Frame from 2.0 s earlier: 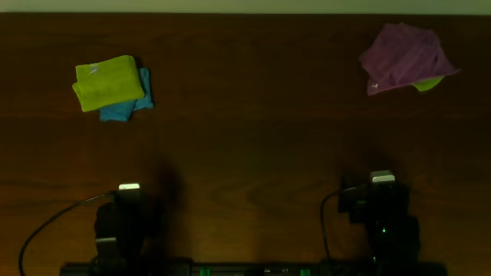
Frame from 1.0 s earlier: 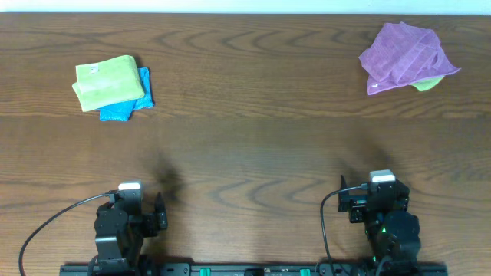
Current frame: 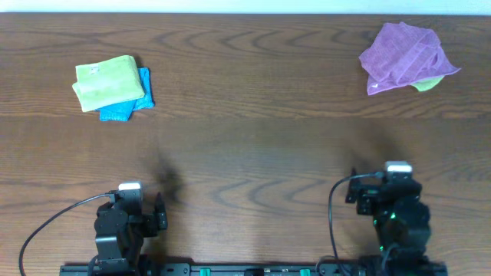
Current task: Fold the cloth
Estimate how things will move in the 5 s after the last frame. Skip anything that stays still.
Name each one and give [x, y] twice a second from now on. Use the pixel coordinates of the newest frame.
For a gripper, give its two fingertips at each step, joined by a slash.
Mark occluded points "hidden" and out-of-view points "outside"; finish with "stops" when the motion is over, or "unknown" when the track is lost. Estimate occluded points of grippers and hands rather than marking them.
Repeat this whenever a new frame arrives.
purple cloth: [402, 55] [402, 55] [402, 55] [402, 55] [402, 55] [402, 56] [401, 56] [401, 56] [388, 61] [345, 89] [303, 125]
robot's right gripper: [356, 167]/[399, 169] [379, 112]/[425, 120] [401, 80]/[442, 96] [407, 68]/[443, 85] [402, 42]/[433, 58] [392, 45]/[416, 59] [388, 57]/[396, 62] [397, 56]/[397, 56] [389, 54]/[389, 54] [342, 79]/[342, 79] [304, 137]/[304, 137]

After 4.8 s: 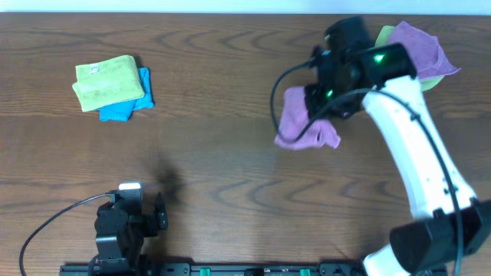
purple cloth: [307, 119] [296, 135] [269, 104] [254, 78] [255, 77] [255, 77] [255, 77] [255, 77] [255, 77] [265, 79] [288, 93]
robot's right gripper: [310, 117]/[310, 117] [297, 135]/[297, 135] [256, 77]/[276, 68] [274, 82]/[309, 66] [292, 47]/[321, 48] [275, 39]/[299, 40] [274, 48]/[294, 49] [276, 52]/[291, 53] [281, 53]/[285, 53] [291, 56]/[291, 56] [316, 69]/[316, 69]

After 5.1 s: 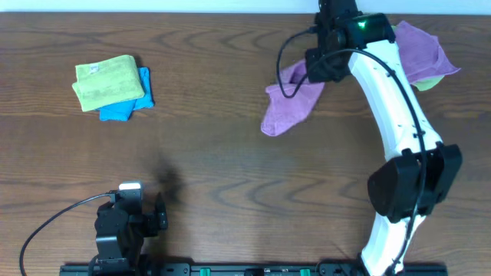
purple cloth: [293, 97] [309, 115] [322, 123] [322, 123] [322, 123] [322, 123] [322, 123] [322, 123] [322, 123] [321, 121] [314, 114]
robot's left gripper: [120, 198]/[158, 195] [120, 198]/[158, 195] [136, 183]/[173, 186] [161, 190]/[192, 192] [169, 167]/[199, 168] [189, 155]/[218, 160] stops
robot's right gripper: [321, 74]/[321, 74] [347, 101]/[363, 99] [328, 95]/[361, 93] [315, 94]/[342, 91] [300, 107]/[323, 102] [311, 105]/[330, 100] [318, 103]/[331, 100] [318, 102]/[331, 100] [323, 102]/[323, 102] [322, 97]/[322, 97] [301, 73]/[301, 73]

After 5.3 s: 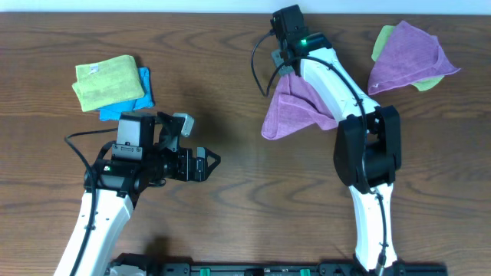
purple cloth: [306, 105] [302, 92] [301, 87] [301, 87] [301, 87] [301, 87] [301, 87] [301, 87] [301, 88] [304, 97] [319, 117]
robot's right gripper: [293, 55]/[293, 55] [266, 36]/[283, 29] [251, 68]/[277, 54] [265, 89]/[296, 86] [259, 89]/[283, 97] [260, 88]/[280, 100] [269, 77]/[284, 89] [278, 81]/[279, 81] [297, 102]/[297, 102] [333, 133]/[333, 133] [340, 151]/[355, 153]

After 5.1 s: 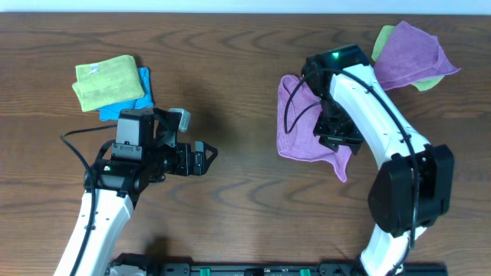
robot's left gripper: [186, 148]/[216, 152] [196, 131]/[232, 134] [222, 130]/[255, 122] [269, 123]/[302, 119] [262, 122]/[294, 117] [224, 114]/[254, 104] [209, 113]/[240, 104] [206, 115]/[237, 106] [207, 116]/[238, 106] [203, 111]/[234, 101] [199, 110]/[230, 99]
robot's right gripper: [338, 150]/[355, 153] [324, 115]/[344, 120] [355, 95]/[374, 103] [355, 92]/[377, 100] [336, 98]/[353, 102] [320, 102]/[335, 103] [282, 117]/[295, 116] [284, 114]/[297, 112] [288, 117]/[290, 116] [269, 128]/[269, 128] [278, 113]/[293, 112]

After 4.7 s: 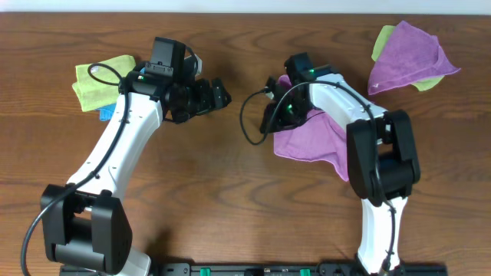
purple cloth: [320, 122] [322, 122] [325, 121] [326, 121] [326, 121] [326, 122] [316, 127] [285, 140] stops
robot's left gripper: [199, 110]/[230, 99] [199, 110]/[230, 99] [199, 110]/[230, 99] [199, 109]/[230, 99] [196, 108]/[227, 98] [196, 108]/[226, 98] [187, 108]/[218, 97] [186, 107]/[216, 96] [174, 102]/[204, 89] [171, 97]/[201, 84] [170, 100]/[201, 88]
robot's right gripper: [263, 130]/[271, 129] [288, 106]/[303, 106] [293, 107]/[309, 106] [295, 109]/[310, 107] [297, 110]/[308, 109] [302, 115]/[302, 115] [277, 127]/[277, 127] [221, 156]/[237, 148] [225, 140]/[250, 130] [240, 107]/[267, 105] [253, 103]/[280, 104]

